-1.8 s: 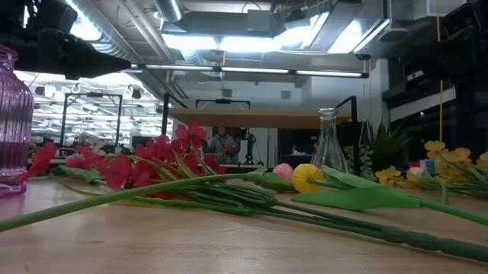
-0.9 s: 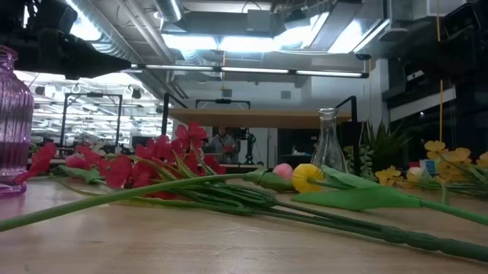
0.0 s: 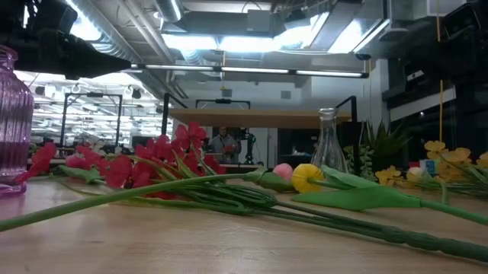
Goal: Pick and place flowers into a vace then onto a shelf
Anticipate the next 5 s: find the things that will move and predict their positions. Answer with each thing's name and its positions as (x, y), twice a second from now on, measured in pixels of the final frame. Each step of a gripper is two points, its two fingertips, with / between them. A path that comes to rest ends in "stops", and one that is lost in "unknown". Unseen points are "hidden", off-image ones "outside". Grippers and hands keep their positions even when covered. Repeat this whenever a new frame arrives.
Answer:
robot's left gripper: (130, 66)/(130, 66) (130, 66)/(130, 66) (130, 63)/(130, 63) (141, 75)/(141, 75) (158, 75)/(158, 75) (163, 69)/(163, 69) (168, 50)/(168, 50) (168, 45)/(168, 44) (169, 38)/(169, 38) stops
robot's right gripper: (410, 46)/(409, 47) (410, 46)/(409, 47) (396, 54)/(395, 55) (379, 50)/(379, 50) (361, 45)/(361, 45) (364, 52)/(364, 52) (401, 47)/(401, 47) (435, 56)/(435, 56) (455, 29)/(455, 29) (482, 57)/(483, 58) outside

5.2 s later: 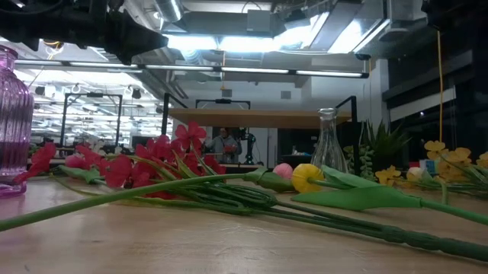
yellow flower bunch: (453, 167) (453, 167) (453, 167) (452, 168) (451, 169) (446, 166) (436, 160) (432, 116) (409, 74) (383, 63) (349, 21)
pale cream tulip: (424, 178) (424, 178) (424, 178) (422, 178) (420, 178) (411, 177) (389, 176) (380, 176) stops
robot's right gripper: outside outside outside outside outside outside outside outside outside (479, 51)/(479, 51) (416, 7)/(416, 8)

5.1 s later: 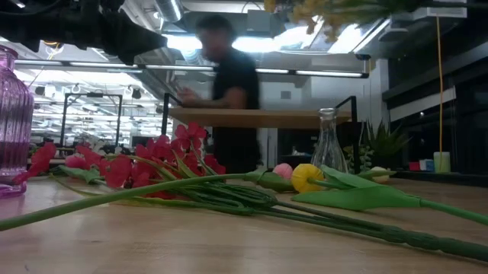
yellow flower bunch: (342, 11) (335, 14) (327, 17) (321, 20) (316, 26) (311, 31) (315, 36) (313, 43) (313, 53) (313, 64) (313, 65)
robot's right gripper: (407, 2)/(408, 2) (375, 20)/(375, 21) (335, 26)/(336, 27) (328, 30)/(328, 30) (317, 44)/(317, 44) (313, 62)/(313, 62) (324, 64)/(324, 65) (320, 76)/(320, 76) (318, 78)/(320, 80) (324, 79)/(326, 82) (340, 73)/(341, 76)

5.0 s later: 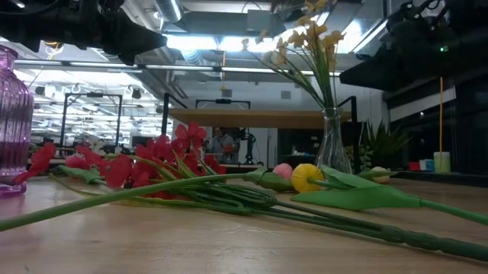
robot's left gripper: (167, 42)/(167, 42) (167, 42)/(167, 42) (166, 48)/(166, 48) (166, 48)/(165, 48) (173, 48)/(173, 48) (206, 54)/(206, 54) (217, 76)/(217, 76) (220, 121)/(221, 118) (217, 143)/(225, 132) (218, 184)/(227, 174) (222, 189)/(229, 181)
robot's right gripper: (340, 73)/(341, 76) (354, 52)/(350, 58) (358, 62)/(358, 63) (361, 83)/(360, 85) (357, 76)/(356, 77) (353, 79)/(352, 80) (358, 88)/(357, 88) (361, 95)/(359, 95) stops

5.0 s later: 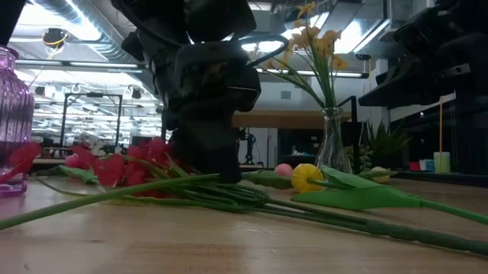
pink tulip: (172, 186) (228, 156) (263, 94) (262, 54) (254, 50) (250, 52) (250, 53) (251, 53) (255, 55) (274, 56) (313, 49)
bright yellow tulip: (366, 193) (376, 194) (383, 196) stops
robot's left gripper: (222, 189)/(229, 181) (231, 171)/(232, 171) (232, 92)/(232, 92) (263, 62)/(263, 62) (277, 25)/(277, 25) (279, 19)/(279, 19) (281, 11)/(281, 11) (281, 14)/(281, 14) (280, 19)/(280, 18) (265, 30)/(261, 24) (247, 9)/(242, 2)
robot's right gripper: (361, 98)/(360, 98) (361, 98)/(360, 98) (361, 98)/(360, 98) (364, 107)/(362, 108) (347, 48)/(345, 49) (310, 7)/(305, 12) outside outside outside outside outside

